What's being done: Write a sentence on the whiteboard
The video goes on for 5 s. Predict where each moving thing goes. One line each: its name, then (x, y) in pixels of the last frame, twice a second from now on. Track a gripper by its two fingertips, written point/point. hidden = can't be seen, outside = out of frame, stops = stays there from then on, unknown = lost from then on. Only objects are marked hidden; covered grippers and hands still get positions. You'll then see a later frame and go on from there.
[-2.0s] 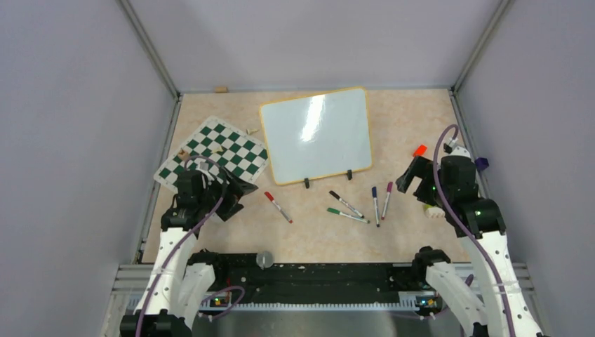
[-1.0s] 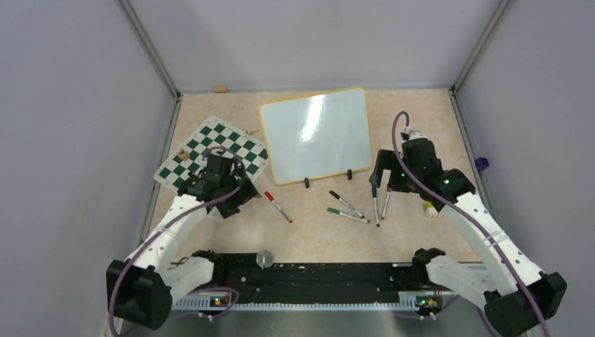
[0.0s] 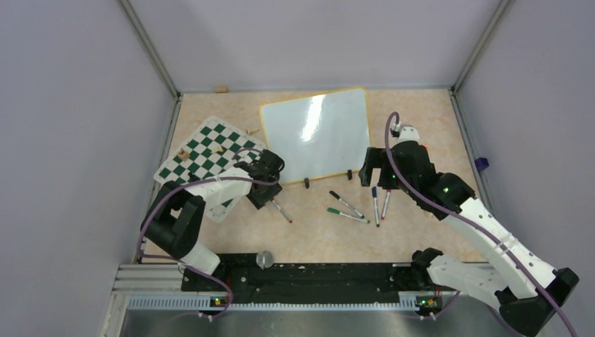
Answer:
red marker: (280, 209) (278, 207) (285, 189) (294, 172) (299, 169) (301, 168) (301, 168) (304, 169) (319, 171) (334, 177) (326, 173)
red marker cap: (269, 196) (268, 196) (271, 182) (280, 168) (285, 165) (286, 165) (286, 165) (289, 166) (303, 170) (317, 177) (310, 174)
robot's left gripper: (264, 204)/(275, 194) (268, 197)/(268, 197) (271, 182)/(271, 182) (283, 169)/(283, 169) (286, 165)/(286, 165) (287, 165)/(287, 165) (287, 165)/(287, 165) (286, 172)/(286, 160) (262, 175)/(269, 155) (248, 164)/(269, 161) (281, 156)/(300, 178)
robot's right gripper: (361, 172)/(390, 173) (357, 175)/(386, 174) (315, 168)/(338, 164) (299, 161)/(315, 158) (299, 165)/(307, 164) (298, 168)/(302, 168) (297, 168)/(301, 168) (298, 169)/(299, 169) (323, 165)/(324, 165) (334, 176)/(335, 176) (332, 165)/(334, 165)

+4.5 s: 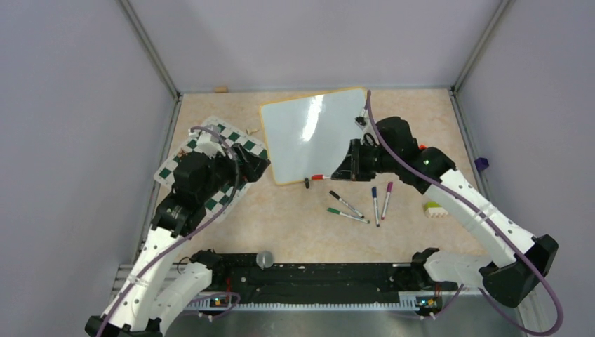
red marker: (334, 177) (326, 173) (319, 170) (322, 167) (333, 167) (343, 166) (352, 162) (360, 158) (363, 161) (361, 156) (350, 144)
red marker cap: (317, 177) (310, 174) (303, 171) (297, 173) (292, 179) (288, 184) (271, 196) (254, 208) (263, 208) stops
robot's left gripper: (248, 164)/(269, 161) (281, 156)/(299, 178) (300, 160)/(307, 184) (307, 169)/(308, 173) (309, 171)/(310, 173) (292, 186)/(293, 188) (267, 196)/(268, 195) (254, 211)/(256, 209) (247, 211)/(264, 198) (237, 174)/(260, 163) (249, 151)/(267, 146)
robot's right gripper: (334, 176)/(335, 176) (333, 165)/(334, 165) (322, 167)/(324, 167) (318, 167)/(320, 167) (323, 167)/(325, 167) (346, 166)/(348, 167) (357, 159)/(359, 160) (364, 158)/(366, 158) (368, 161)/(369, 161) (361, 156)/(363, 156) (349, 142)/(350, 142)

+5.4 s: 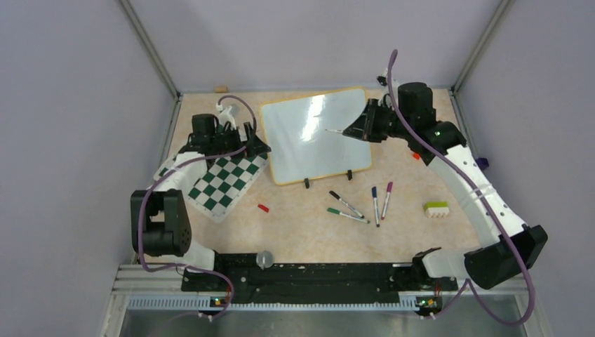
red marker: (344, 132) (338, 130) (337, 128) (337, 128) (337, 128) (337, 128) (336, 125) (335, 122) (336, 118) (337, 115) (336, 110)
robot's left gripper: (255, 151)/(270, 149) (259, 148)/(272, 147) (263, 151)/(274, 150) (271, 151)/(281, 150) (272, 149)/(280, 148) (274, 151)/(281, 150) (269, 148)/(277, 147) (268, 137)/(277, 139) (264, 135)/(271, 137) (257, 132)/(260, 133) (257, 134)/(260, 135)
robot's right gripper: (345, 132)/(347, 132) (339, 129)/(340, 130) (337, 127)/(339, 127) (337, 127)/(339, 127) (338, 127)/(339, 128) (337, 127)/(339, 127) (337, 124)/(339, 124) (337, 121)/(338, 121) (338, 117)/(340, 117) (338, 117)/(339, 117) (338, 111)/(340, 111)

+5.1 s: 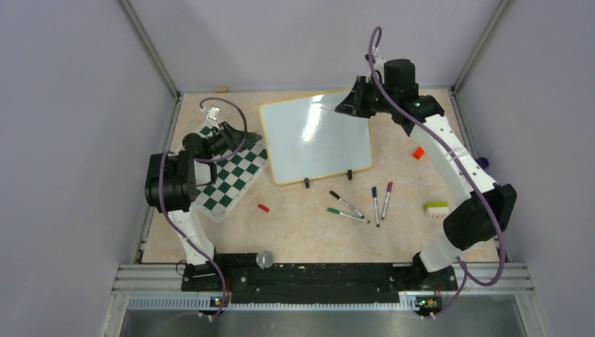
red marker: (336, 110) (334, 110) (332, 109) (332, 113) (336, 114) (340, 116) (342, 116) (339, 116) (323, 116) (310, 113) (305, 115)
yellow-framed whiteboard: (316, 136) (316, 136) (316, 136) (317, 136) (320, 136) (324, 137) (329, 138) stops
robot's left gripper: (258, 135)/(261, 136) (266, 136)/(269, 138) (273, 142)/(274, 143) (276, 143)/(276, 143) (278, 144)/(278, 144) (281, 145)/(281, 145) (289, 147)/(289, 147) (292, 147)/(292, 147) stops
robot's right gripper: (338, 109)/(339, 109) (336, 109)/(337, 109) (334, 108)/(336, 108) (334, 111)/(335, 111) (335, 112)/(337, 112) (343, 116)/(344, 116) (345, 115)/(346, 115) (344, 115)/(346, 115) (325, 115)/(326, 115) (308, 112)/(310, 111) (304, 115)/(305, 114)

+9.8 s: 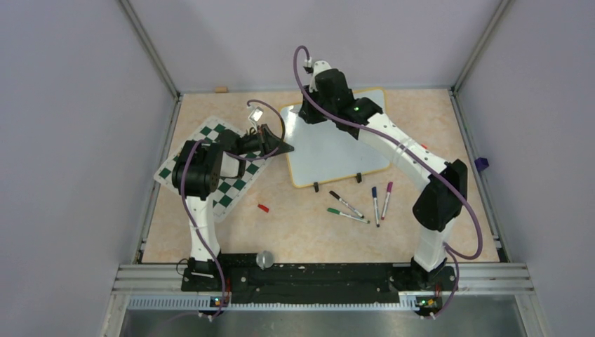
red marker: (302, 114) (303, 114) (305, 114) (306, 114) (307, 113) (308, 115) (308, 115) (307, 117) (307, 123) (309, 129) (312, 126)
robot's right gripper: (301, 114)/(303, 113) (302, 119)/(304, 119) (304, 122)/(306, 122) (306, 113)/(308, 113) (307, 112)/(309, 111) (307, 115)/(309, 115) (307, 114)/(309, 114) (307, 119)/(309, 118) (306, 122)/(308, 121) (308, 130)/(310, 129) (309, 127)/(311, 127)

